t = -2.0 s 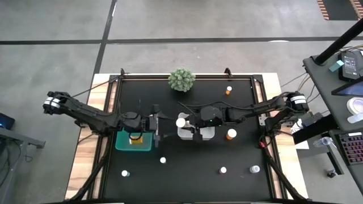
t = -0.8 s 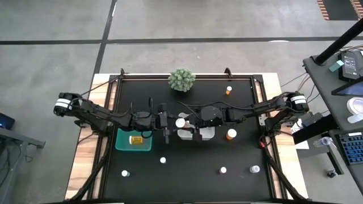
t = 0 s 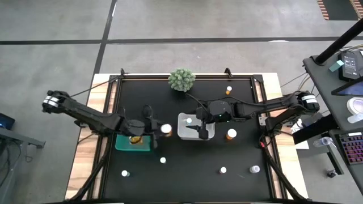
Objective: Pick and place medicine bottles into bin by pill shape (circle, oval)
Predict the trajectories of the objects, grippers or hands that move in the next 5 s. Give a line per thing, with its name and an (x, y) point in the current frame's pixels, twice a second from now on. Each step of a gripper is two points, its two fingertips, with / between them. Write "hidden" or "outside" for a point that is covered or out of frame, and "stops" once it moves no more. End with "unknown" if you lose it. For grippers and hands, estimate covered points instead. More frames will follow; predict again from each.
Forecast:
large amber bottle with white cap: (167, 130) (143, 129) (145, 130) (146, 131) stops
left gripper: (169, 127)/(167, 135) (147, 126)/(145, 133) (148, 129)/(145, 135) (149, 130)/(146, 136) (149, 131)/(147, 138) (150, 133)/(147, 140) (153, 131)/(151, 140) (157, 129)/(155, 141) (160, 127)/(158, 141) (157, 119)/(157, 135) (151, 99)/(153, 117)
right gripper: (187, 113)/(185, 126) (183, 114)/(182, 127) (183, 112)/(181, 125) (183, 112)/(181, 125) (183, 112)/(181, 125) (183, 112)/(181, 125) (195, 103)/(194, 116) (207, 94)/(207, 106) (219, 86)/(220, 98) (225, 86)/(228, 96) (226, 87)/(229, 95)

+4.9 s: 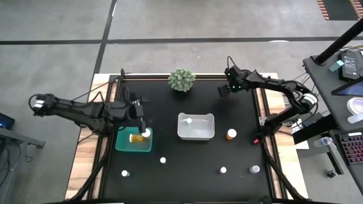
small amber bottle with white cap: hidden hidden hidden (206, 119) (204, 121) (201, 123) (199, 121) stops
left gripper: (151, 101)/(154, 118) (150, 90)/(151, 109) (158, 103)/(158, 120) (166, 117)/(165, 132) (170, 125)/(168, 140) (170, 129)/(168, 144) (170, 128)/(168, 143) (171, 127)/(169, 142) (171, 125)/(170, 139) (172, 135)/(171, 148) (167, 149)/(163, 161)
right gripper: (226, 87)/(229, 95) (227, 88)/(229, 93) (218, 99)/(219, 105) (208, 111)/(209, 117) (203, 117)/(203, 124) (199, 119)/(200, 126) (198, 118)/(198, 124) (196, 117)/(197, 123) (194, 117)/(198, 122) (194, 115)/(199, 120) (194, 114)/(200, 118)

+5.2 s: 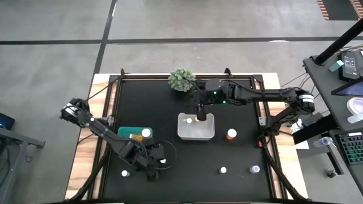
left gripper: (165, 154)/(159, 167) (166, 156)/(160, 167) (164, 159)/(162, 164) (166, 155)/(163, 161) (172, 142)/(170, 148) (183, 123)/(182, 128) (191, 121)/(191, 127) (194, 122)/(194, 127) (172, 122)/(171, 127) (141, 124)/(139, 129) (134, 126)/(131, 131)
right gripper: (193, 114)/(201, 118) (190, 109)/(201, 119) (187, 108)/(201, 119) (190, 105)/(199, 116) (198, 102)/(200, 112) (207, 102)/(208, 111) (210, 100)/(210, 110) (210, 99)/(211, 109) (209, 99)/(210, 108) (208, 98)/(208, 107) (206, 95)/(206, 104)

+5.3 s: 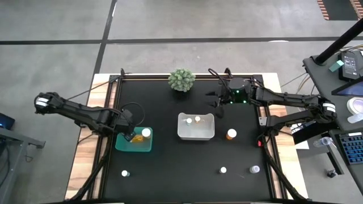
left gripper: (130, 128)/(127, 133) (129, 127)/(126, 133) (129, 126)/(126, 133) (143, 120)/(139, 132) (156, 115)/(154, 128) (158, 113)/(157, 126) (159, 113)/(158, 126) (159, 111)/(158, 125) (159, 111)/(158, 124) (159, 110)/(158, 123) (163, 113)/(161, 125)
right gripper: (205, 94)/(205, 103) (205, 94)/(205, 103) (205, 94)/(205, 103) (207, 99)/(206, 106) (215, 107)/(214, 115) (224, 115)/(224, 127) (225, 120)/(223, 133) (226, 125)/(225, 135) (228, 128)/(229, 138) (228, 129)/(230, 137) (223, 117)/(225, 125)

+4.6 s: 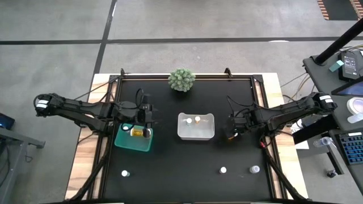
large orange bottle with white cap: (231, 134) hidden (196, 115) (182, 124) (172, 129) (171, 129) (172, 130) (174, 132) stops
left gripper: (159, 110)/(158, 123) (164, 115)/(162, 127) (167, 123)/(164, 136) (168, 126)/(165, 138) (170, 126)/(167, 138) (171, 125)/(168, 137) (172, 126)/(169, 137) (174, 128)/(171, 137) (175, 128)/(172, 137) stops
right gripper: (229, 129)/(230, 137) (219, 116)/(220, 124) (197, 111)/(198, 119) (182, 120)/(184, 127) (173, 125)/(175, 133) (172, 124)/(175, 133) (175, 123)/(176, 133) (178, 123)/(181, 134) (178, 123)/(181, 135) (176, 124)/(179, 135) (175, 125)/(178, 135)

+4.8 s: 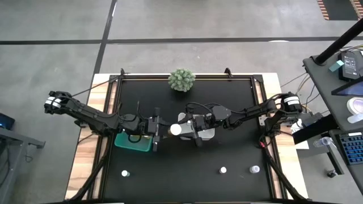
large orange bottle with white cap: (175, 130) (176, 130) (177, 130) (179, 130) (178, 129) (178, 129) (161, 131) (153, 133) (148, 136) (142, 138) (142, 140)
left gripper: (175, 126)/(173, 136) (175, 125)/(173, 136) (175, 124)/(174, 137) (175, 124)/(174, 137) (180, 124)/(179, 135) (181, 125)/(179, 134) (164, 128)/(162, 136) (156, 131)/(153, 138) (151, 134)/(147, 140) (146, 137)/(141, 143) (146, 138)/(141, 145)
right gripper: (174, 125)/(178, 135) (175, 125)/(178, 135) (177, 125)/(179, 134) (178, 126)/(180, 134) (178, 126)/(179, 134) (177, 125)/(179, 134) (179, 116)/(179, 128) (179, 113)/(179, 126) stops

